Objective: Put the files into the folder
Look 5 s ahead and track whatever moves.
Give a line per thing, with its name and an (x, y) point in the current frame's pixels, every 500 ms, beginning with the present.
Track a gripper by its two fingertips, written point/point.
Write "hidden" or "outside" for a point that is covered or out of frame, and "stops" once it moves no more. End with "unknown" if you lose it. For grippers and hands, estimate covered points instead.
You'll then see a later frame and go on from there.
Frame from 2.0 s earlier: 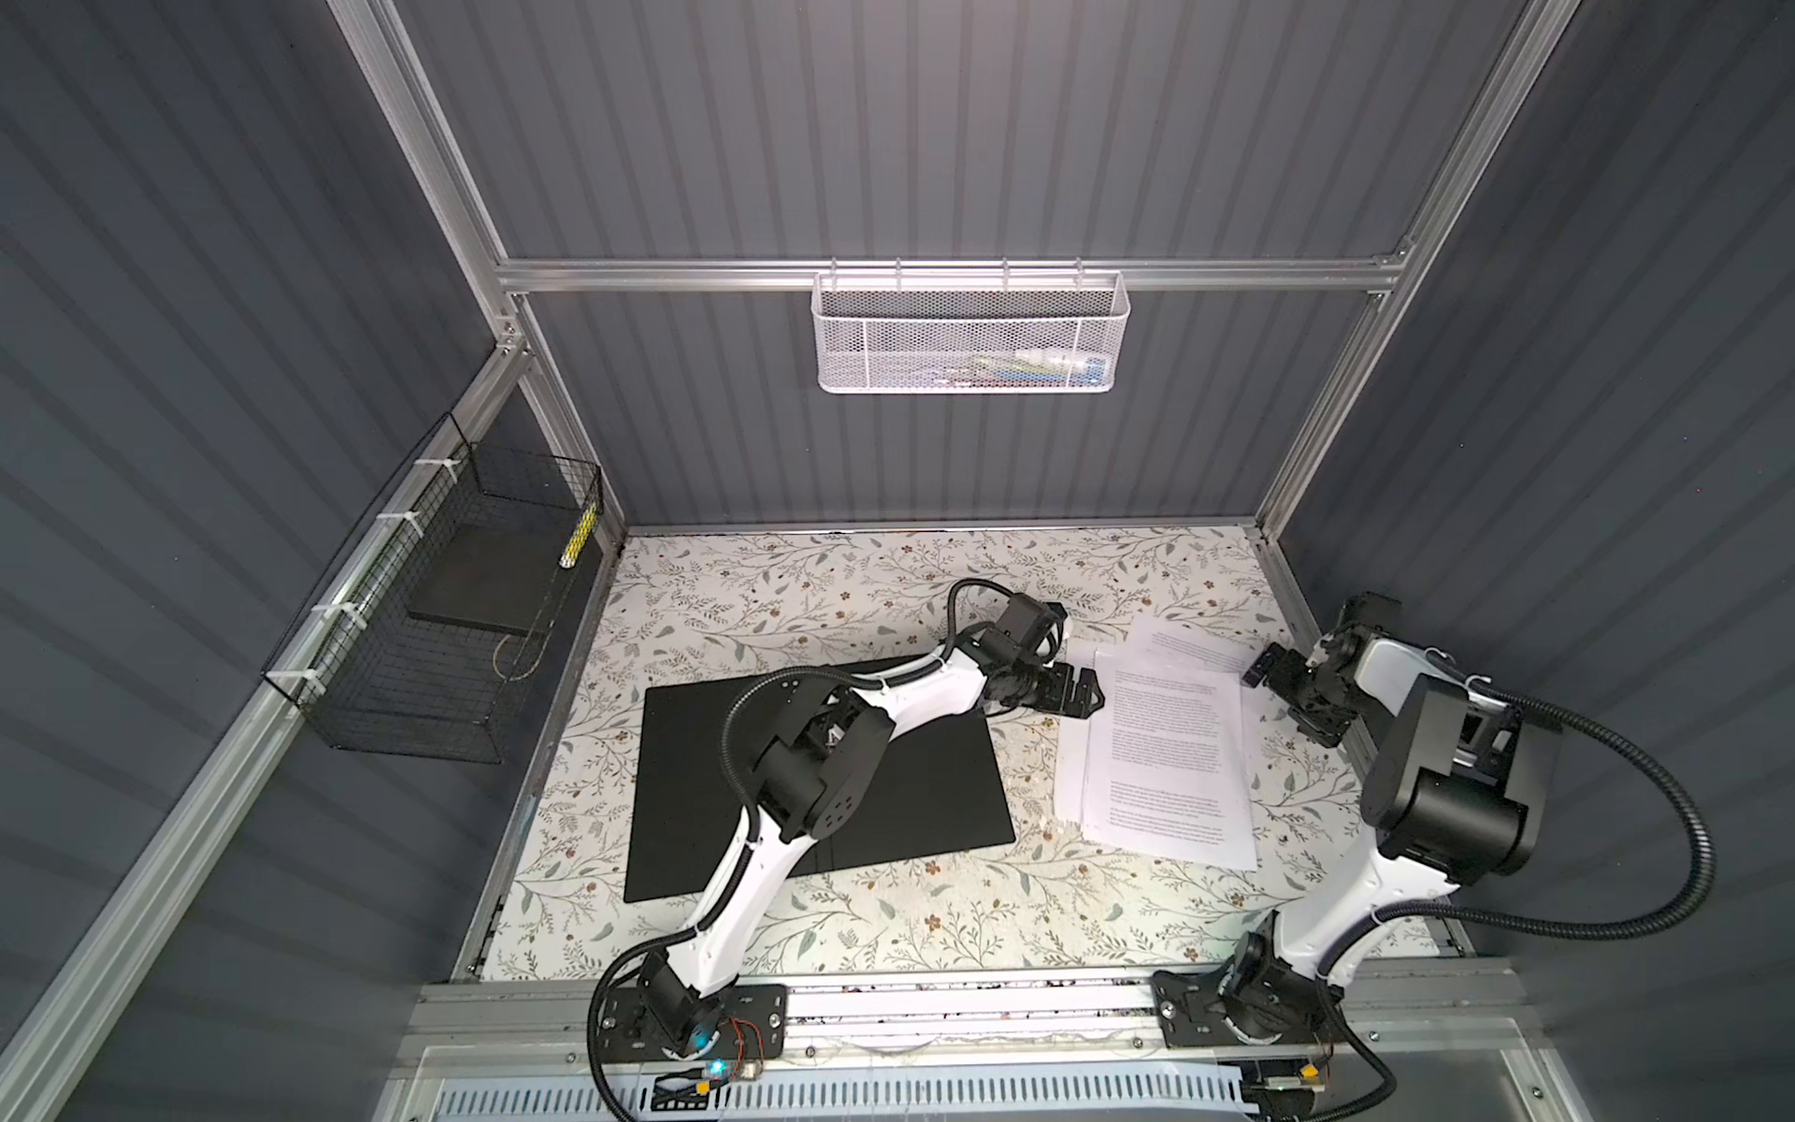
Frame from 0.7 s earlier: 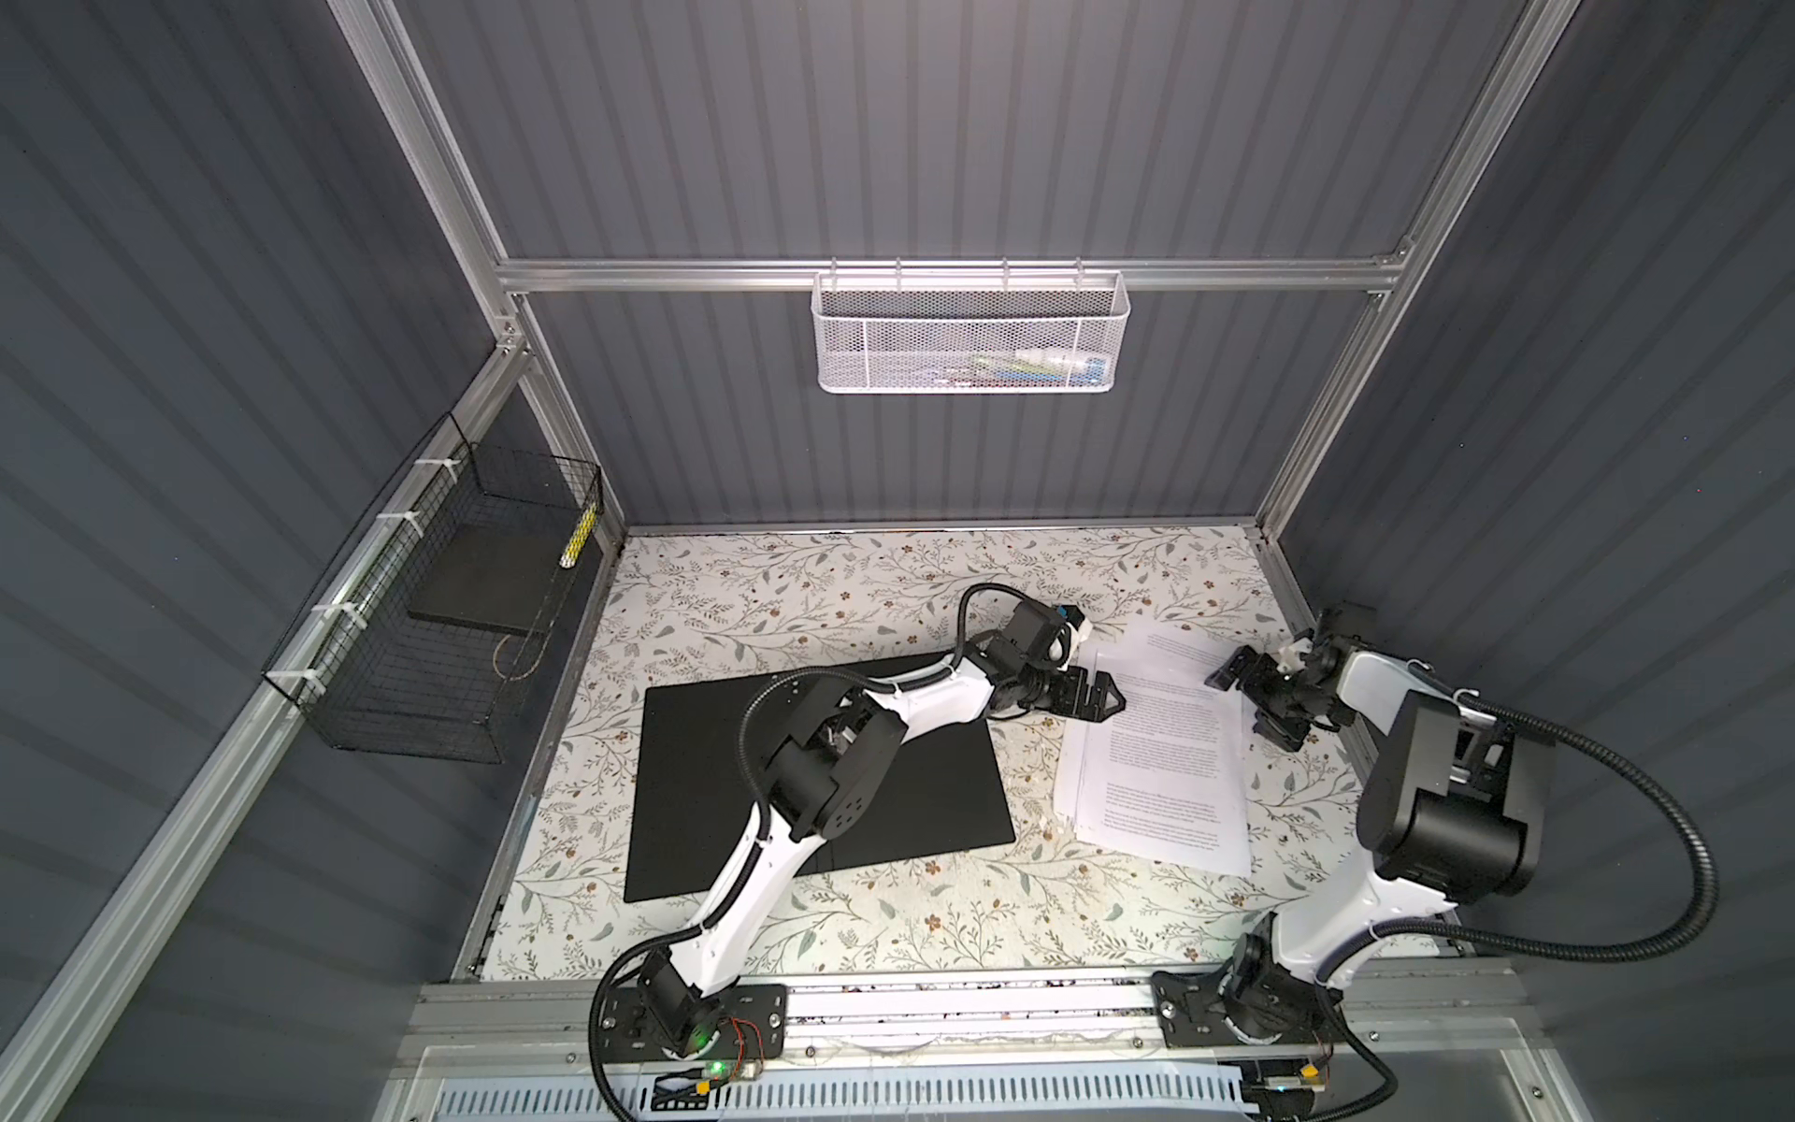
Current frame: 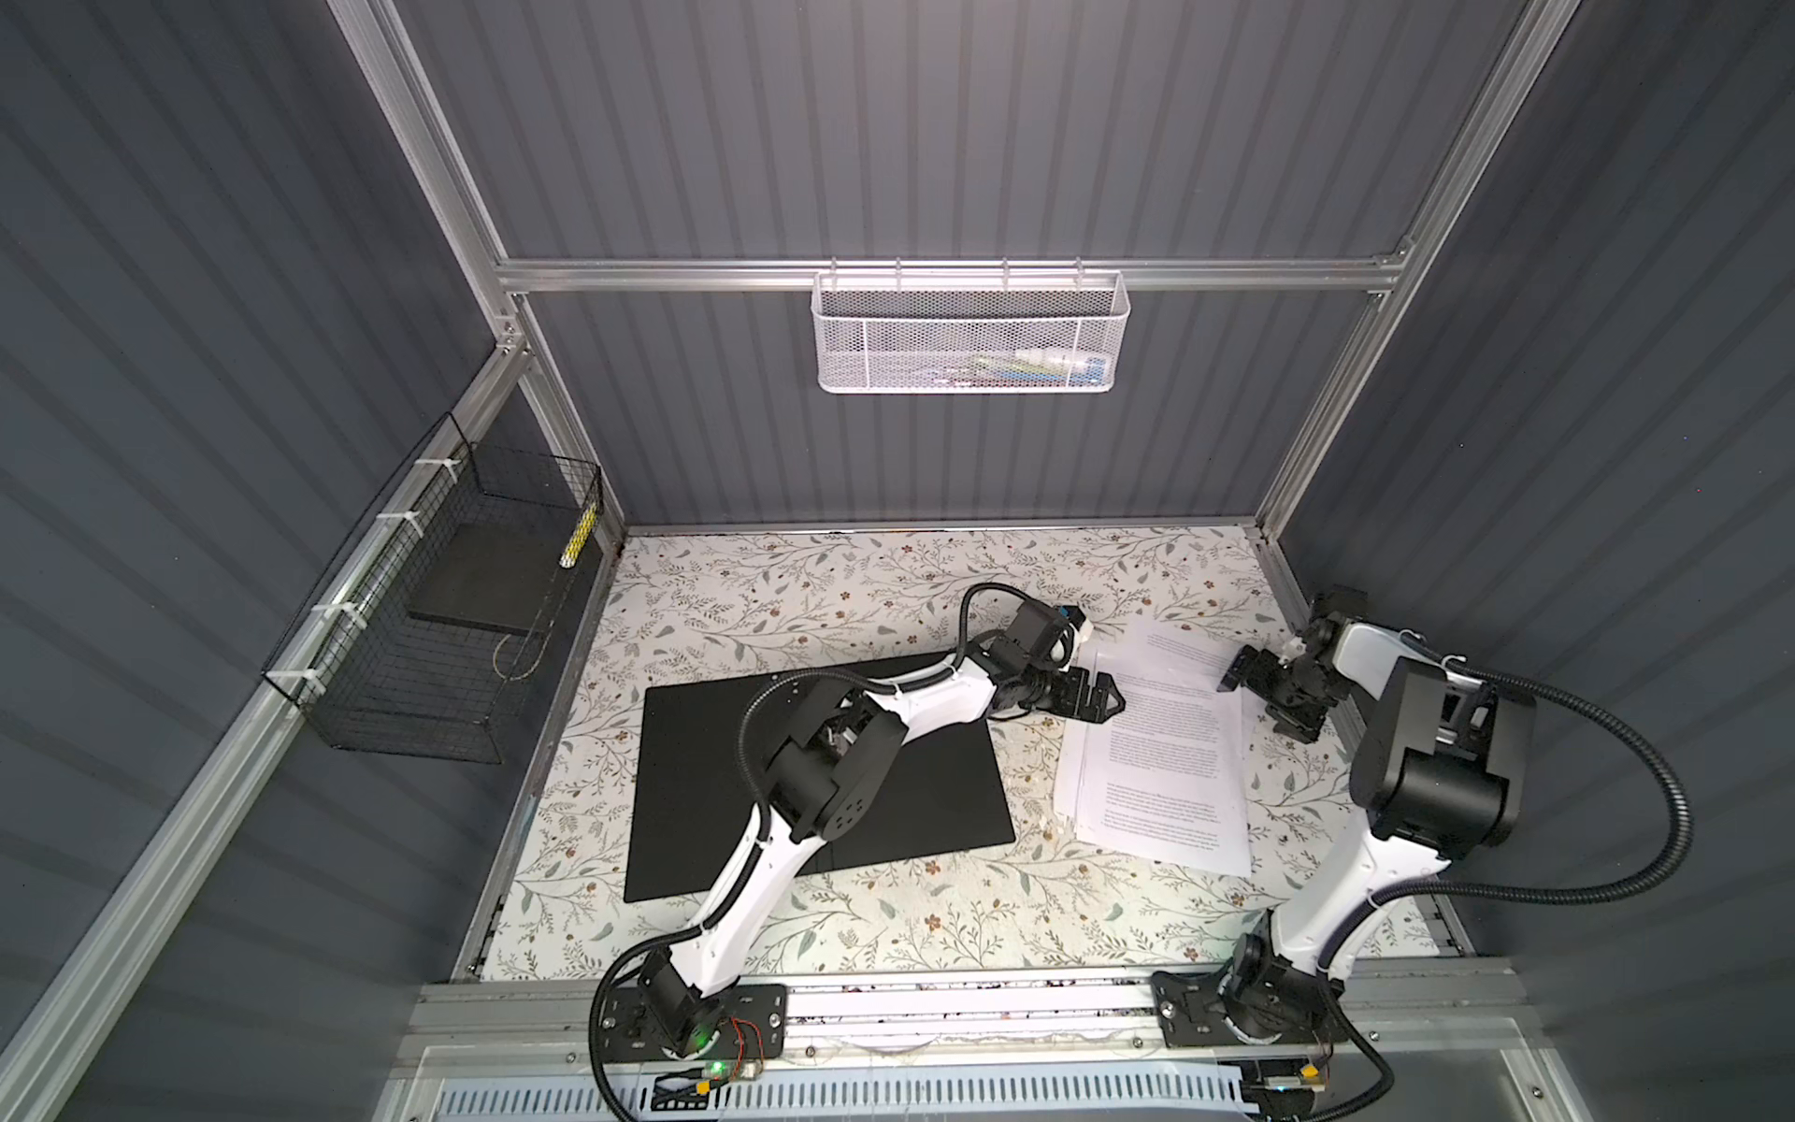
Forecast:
stack of printed white papers: (1158, 757) (1156, 757) (1158, 746) (1158, 746) (1158, 746) (1156, 746) (1153, 746) (1104, 744) stops
single printed white sheet: (1167, 715) (1158, 712) (1161, 707) (1161, 707) (1160, 707) (1156, 705) (1151, 704) (1101, 699) stops
robot's left gripper: (1068, 695)/(1121, 703) (1067, 697)/(1120, 706) (1050, 692)/(1104, 699) (1008, 664)/(1062, 668) (1036, 697)/(1089, 703) (1048, 706)/(1101, 714) (1050, 698)/(1102, 705) (1022, 676)/(1073, 679) (1017, 664)/(1069, 668) (999, 670)/(1051, 674) (1014, 679)/(1065, 685)
robot's right gripper: (1219, 690)/(1271, 728) (1189, 683)/(1235, 719) (1210, 667)/(1261, 706) (1147, 746)/(1207, 778) (1230, 681)/(1285, 724) (1205, 684)/(1259, 723) (1183, 679)/(1233, 714) (1161, 686)/(1212, 721) (1142, 749)/(1199, 782) (1144, 721)/(1203, 752) (1137, 715)/(1192, 743)

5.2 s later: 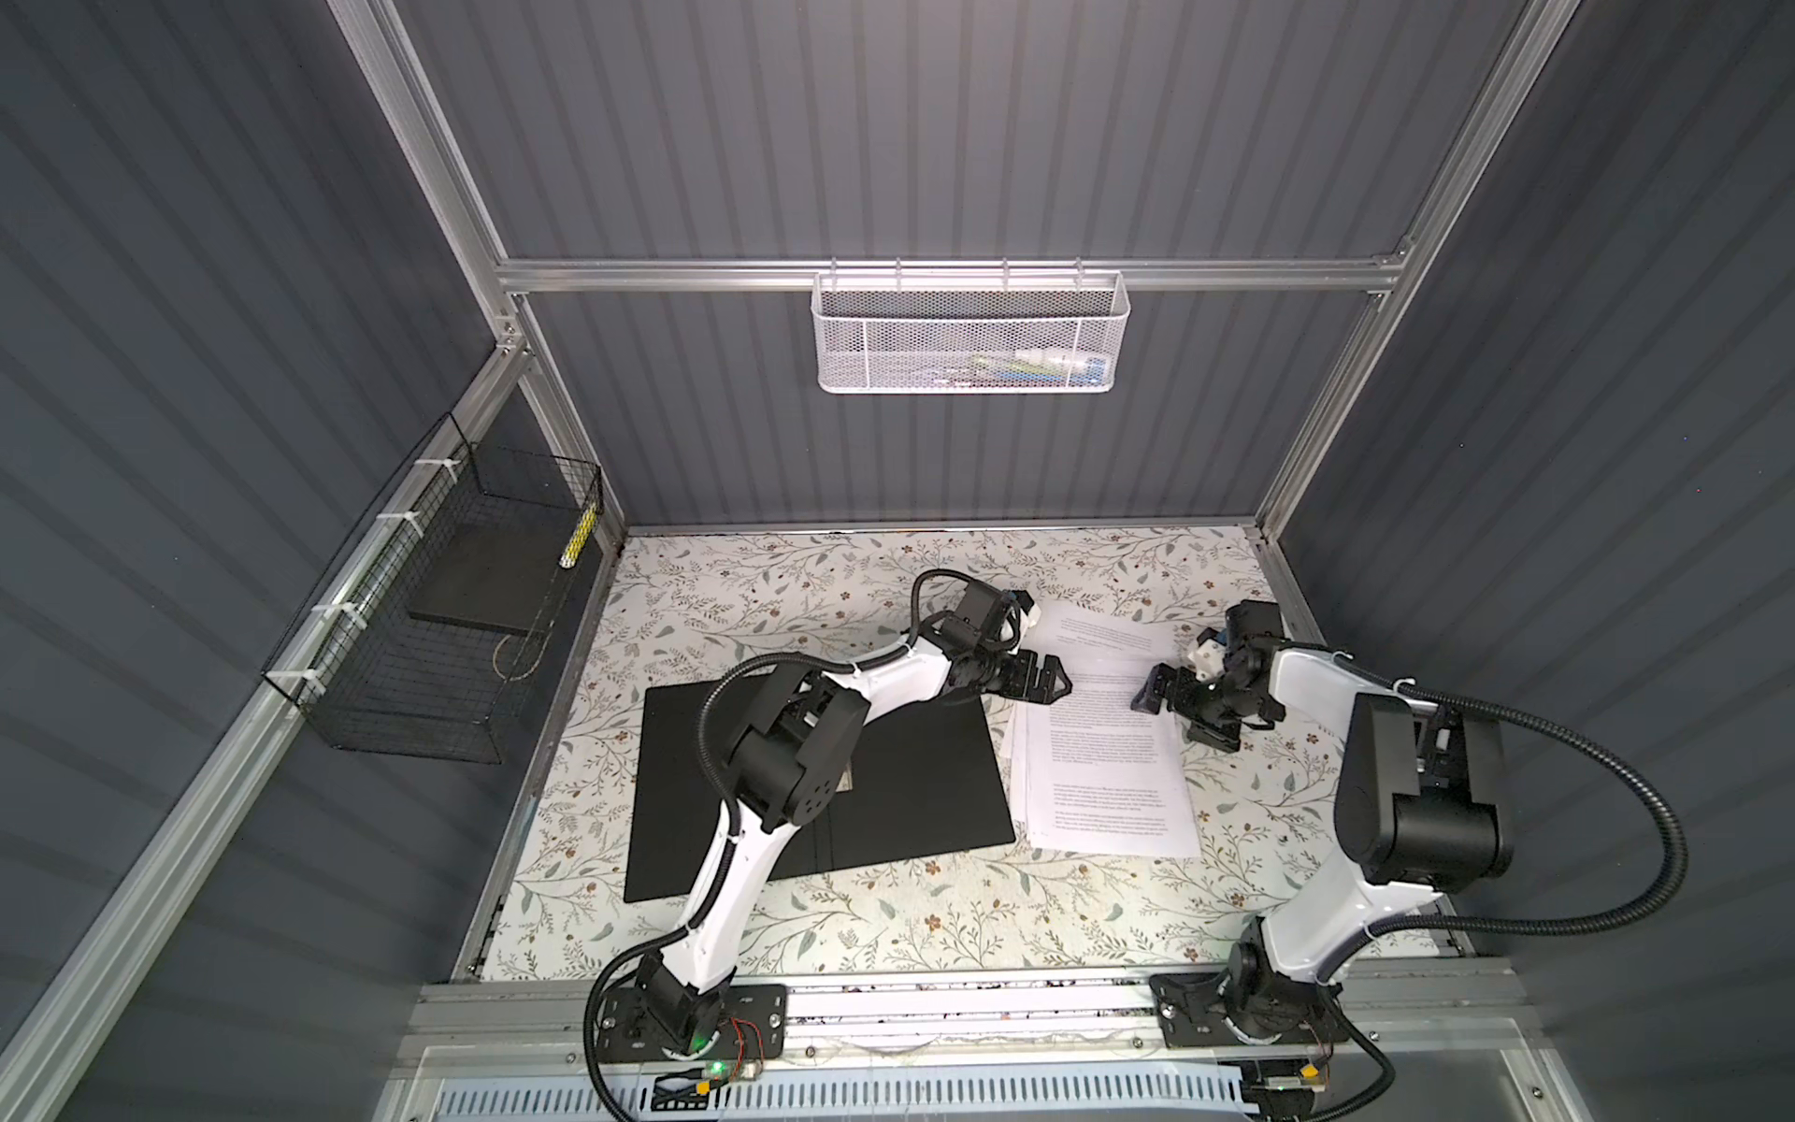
robot's left gripper: (1020, 683)/(1071, 690) (1024, 685)/(1074, 692) (1024, 688)/(1074, 694) (1021, 688)/(1073, 693) (1016, 616)/(1066, 623) (1055, 615)/(1062, 618) (1062, 593)/(1069, 595) (1039, 631)/(1040, 632) (1011, 637)/(1032, 643) (979, 610)/(1032, 617) (982, 667)/(1035, 670)
robot's right gripper: (1133, 707)/(1186, 735) (1122, 701)/(1168, 731) (1119, 692)/(1156, 726) (1128, 697)/(1166, 731) (1135, 740)/(1174, 759) (1095, 857)/(1098, 858) (1073, 898)/(1074, 898) (1052, 869)/(1053, 869) (1045, 844)/(1054, 845) (1139, 747)/(1173, 761) (1152, 721)/(1195, 744)

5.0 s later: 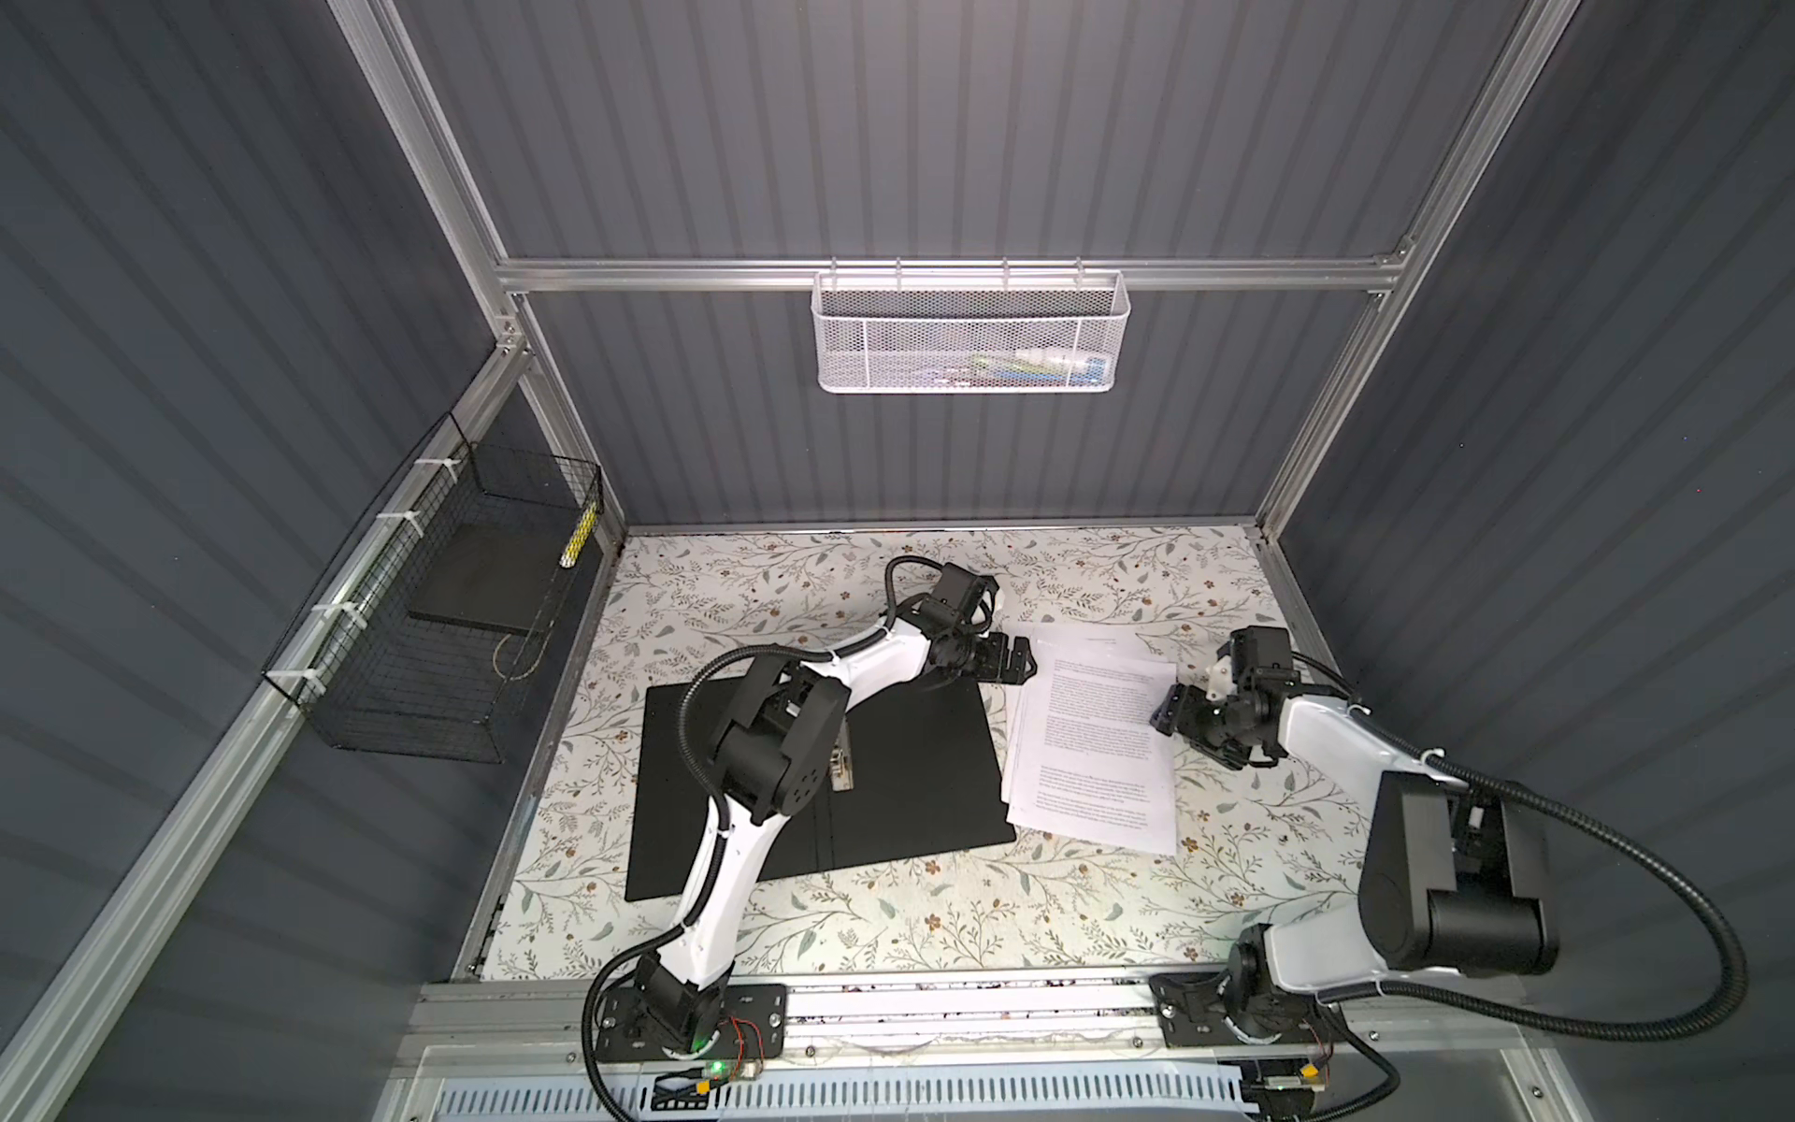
robot's right gripper: (1152, 721)/(1195, 744) (1150, 689)/(1193, 715) (1136, 673)/(1175, 700) (1125, 650)/(1160, 677) (1136, 667)/(1178, 693) (1118, 672)/(1158, 698) (1124, 659)/(1166, 684) (1118, 686)/(1158, 706) (1106, 688)/(1143, 707) (1092, 682)/(1120, 705) (1125, 678)/(1165, 702)

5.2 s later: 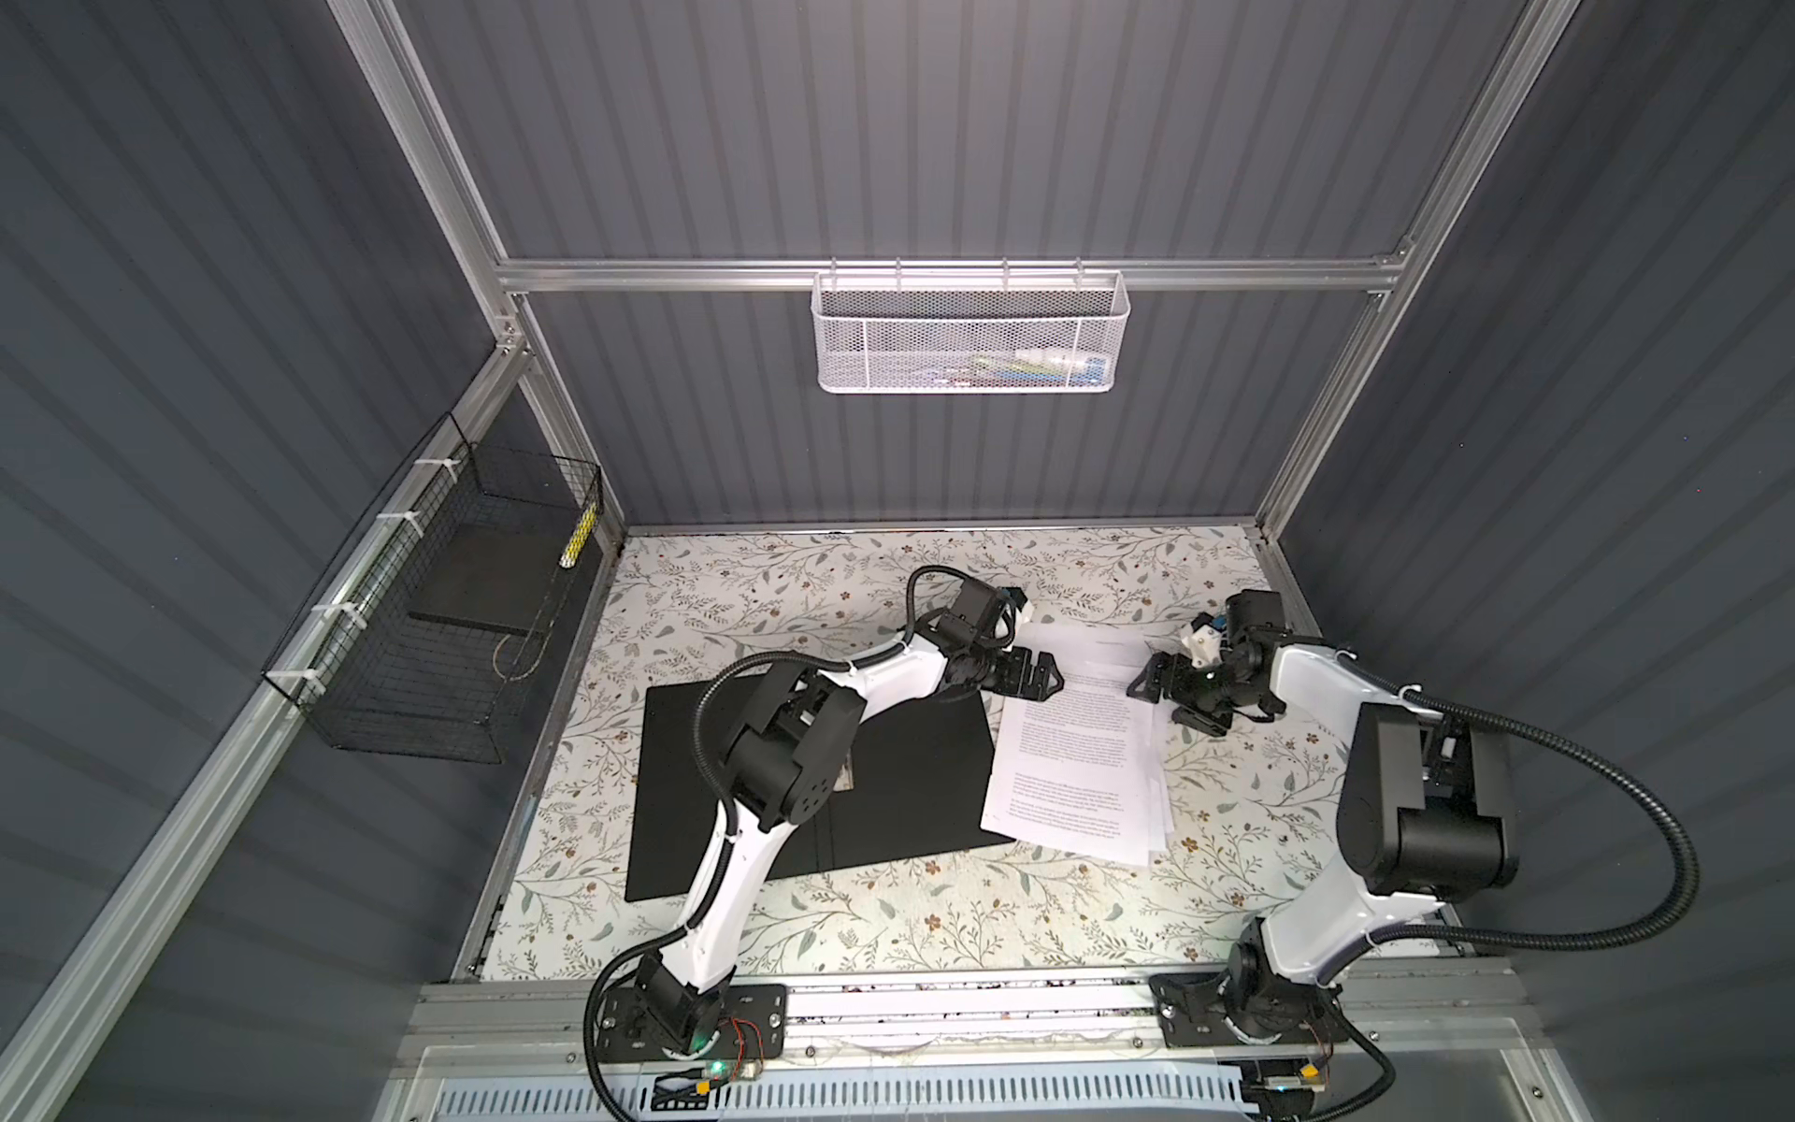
robot's right gripper: (1129, 692)/(1171, 716) (1125, 705)/(1167, 727) (1108, 694)/(1142, 717) (1093, 669)/(1111, 696) (1093, 677)/(1111, 702) (1117, 692)/(1153, 718) (1122, 698)/(1163, 720) (1104, 692)/(1137, 712) (1084, 681)/(1107, 703) (1125, 671)/(1157, 695) (1141, 753)/(1185, 780)

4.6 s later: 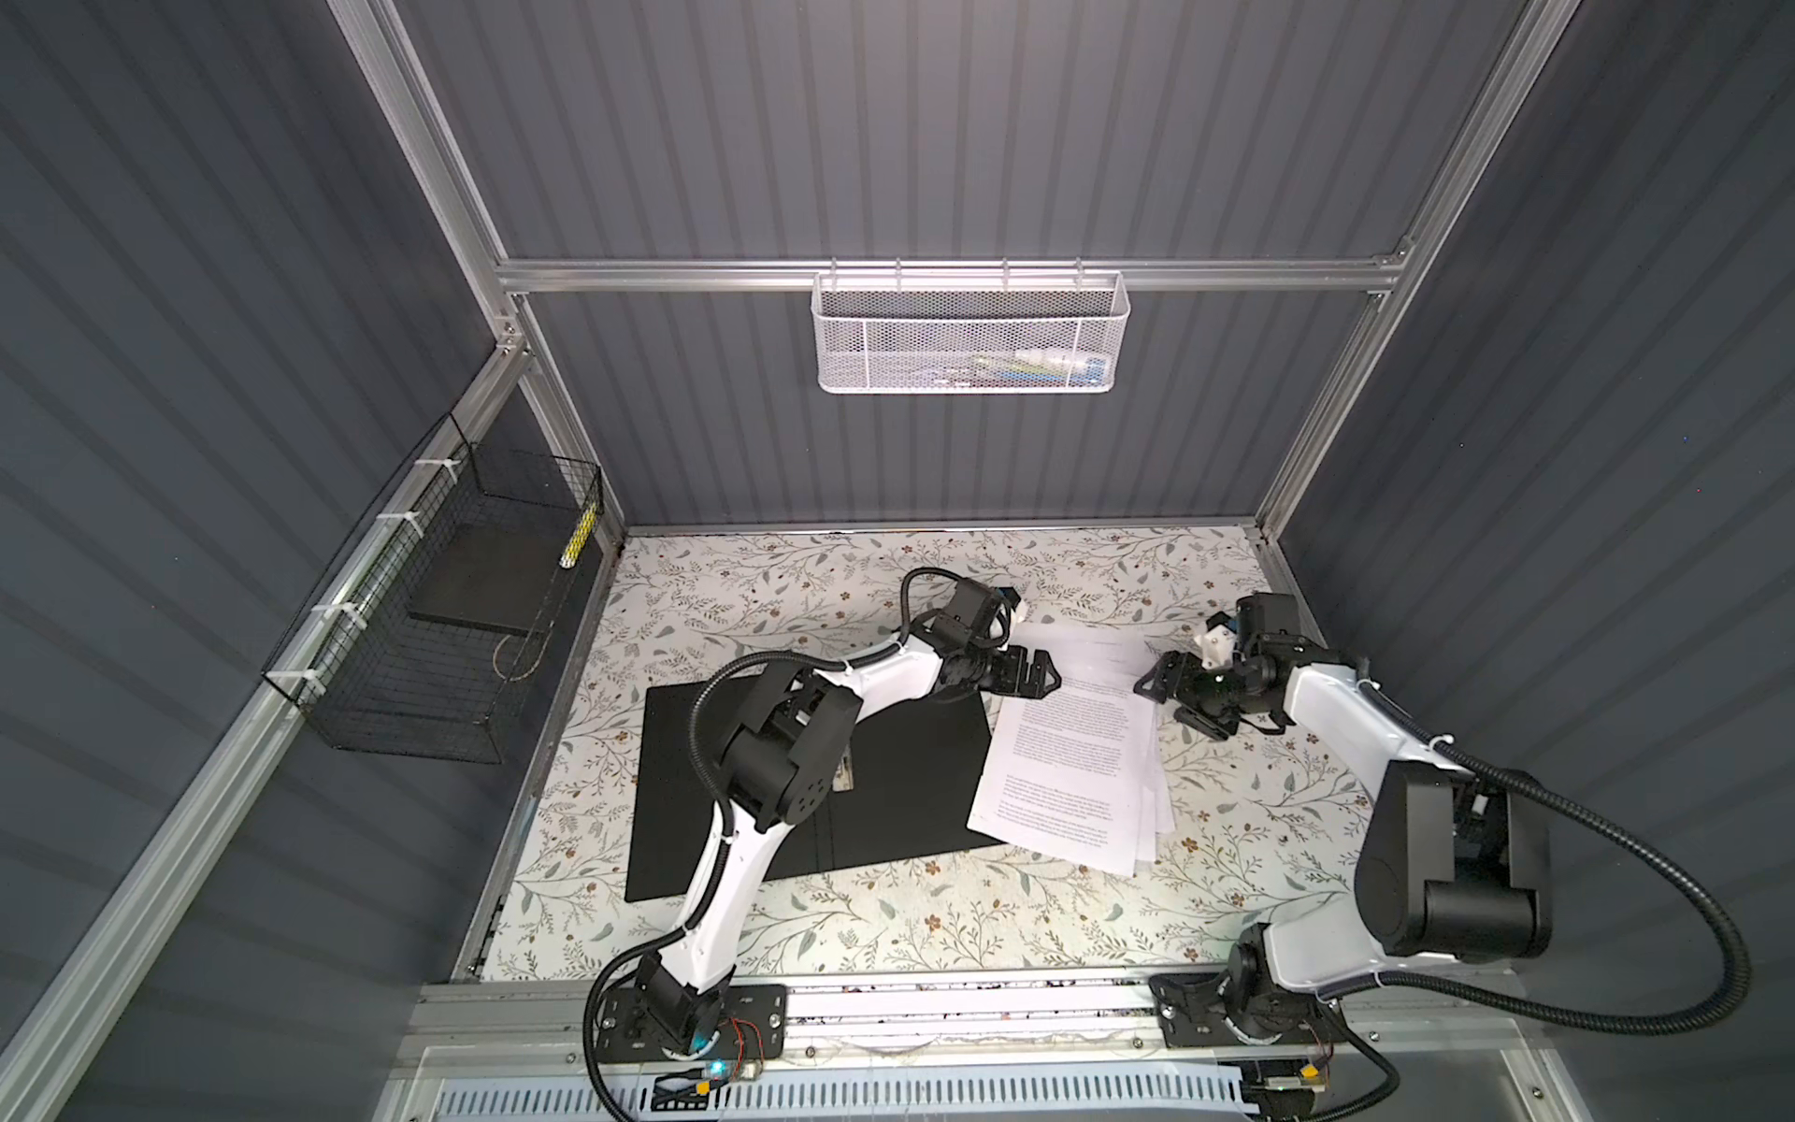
stack of printed white papers: (1071, 755) (1071, 755) (1074, 755) (1074, 755) (1071, 746) (1066, 729) (1060, 715) (1060, 712) (1058, 716) (1066, 729) (1066, 729)
robot's right gripper: (1136, 688)/(1173, 713) (1134, 762)/(1177, 789) (1119, 764)/(1163, 787) (1122, 759)/(1167, 780) (1107, 758)/(1145, 778) (1076, 729)/(1101, 753) (1065, 699)/(1080, 725) (1067, 688)/(1084, 716) (1067, 680)/(1083, 707) (1081, 709)/(1113, 733) (1099, 728)/(1103, 731)

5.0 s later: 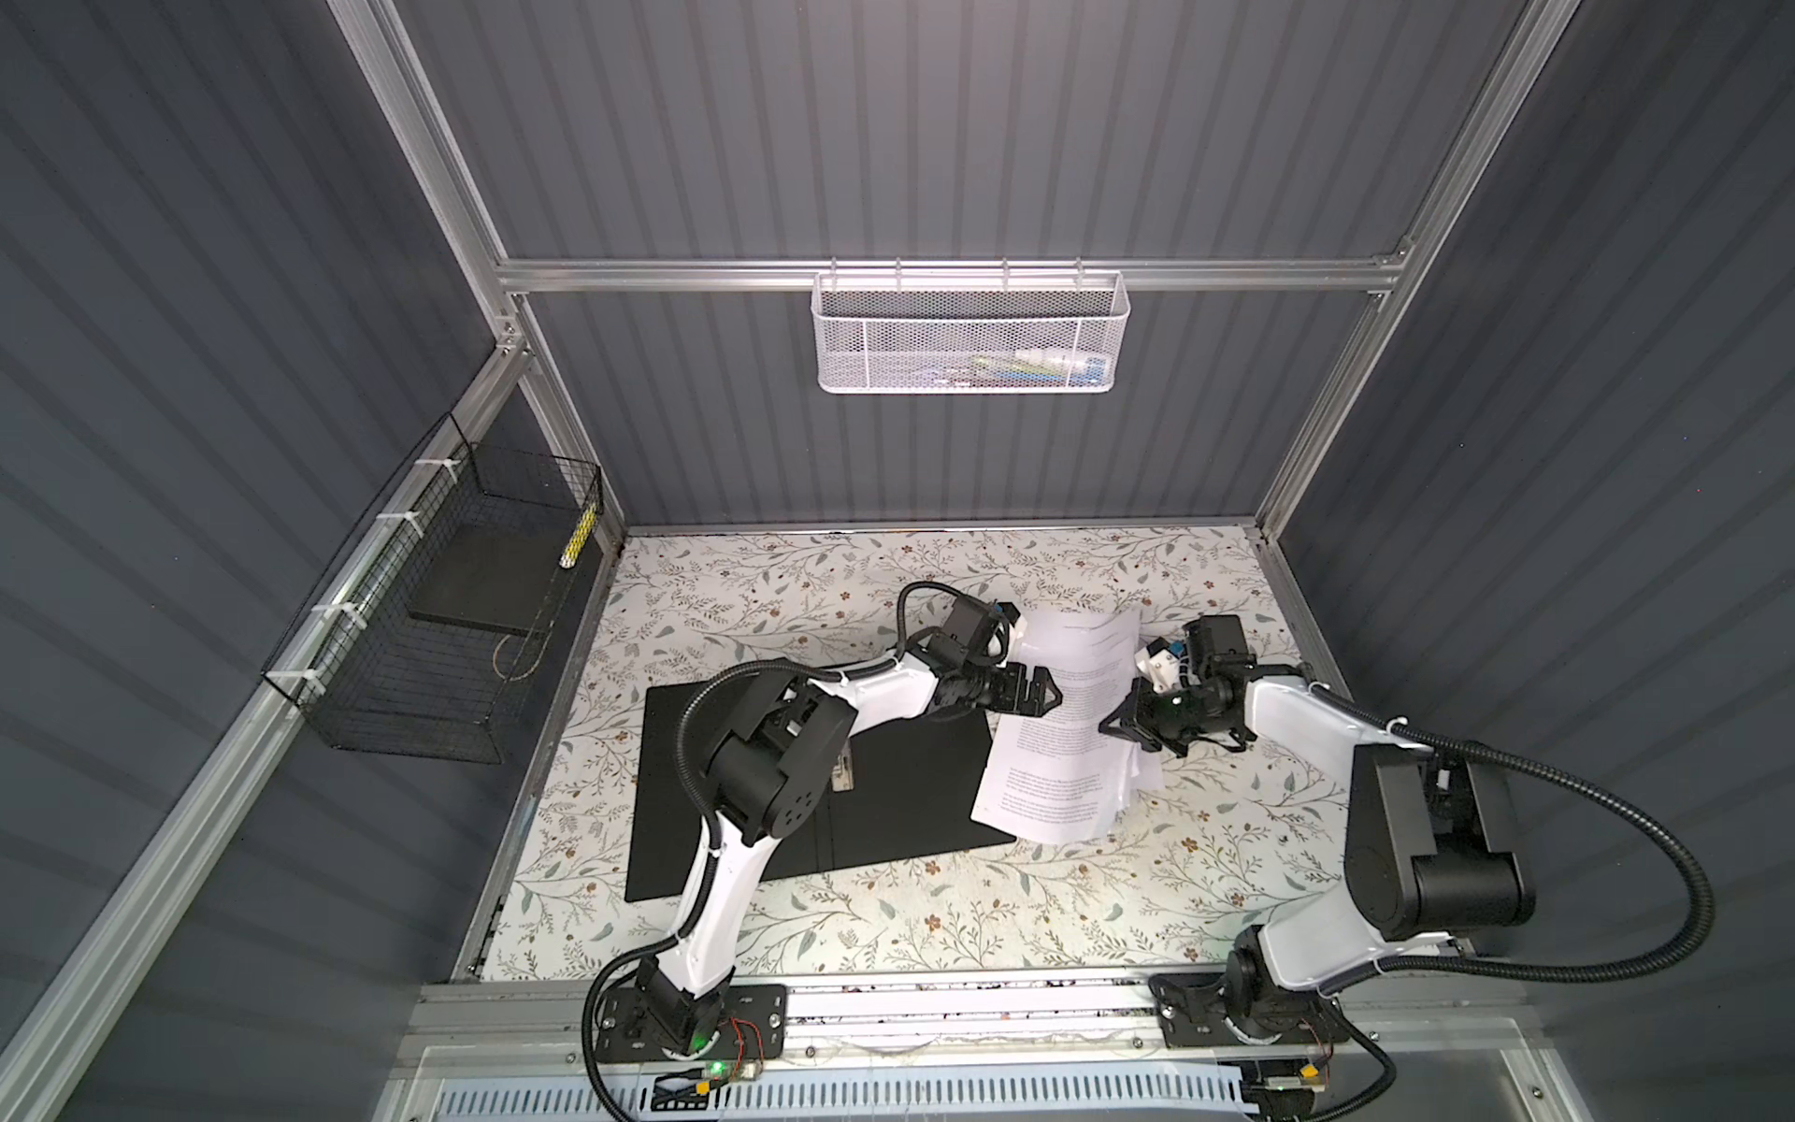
stack of printed white papers: (1066, 729) (1088, 668) (1008, 638) (969, 678) (948, 710) (934, 737) stops
robot's left gripper: (1007, 695)/(1059, 700) (949, 648)/(1005, 647) (780, 584)/(841, 569) (729, 648)/(789, 625) (734, 675)/(792, 652) (765, 668)/(826, 653) (934, 656)/(993, 655) (987, 655)/(1041, 654) (1019, 660)/(1075, 662) (1012, 676)/(1068, 678) (1014, 677)/(1069, 679)
robot's right gripper: (1099, 728)/(1103, 731) (1108, 658)/(1109, 658) (1009, 599)/(1010, 599) (1004, 686)/(1005, 686) (977, 710)/(978, 711) (971, 713)/(1004, 719) (1101, 688)/(1152, 708) (1109, 697)/(1160, 717) (1104, 692)/(1153, 712) (1097, 688)/(1141, 709) (1073, 660)/(1098, 689)

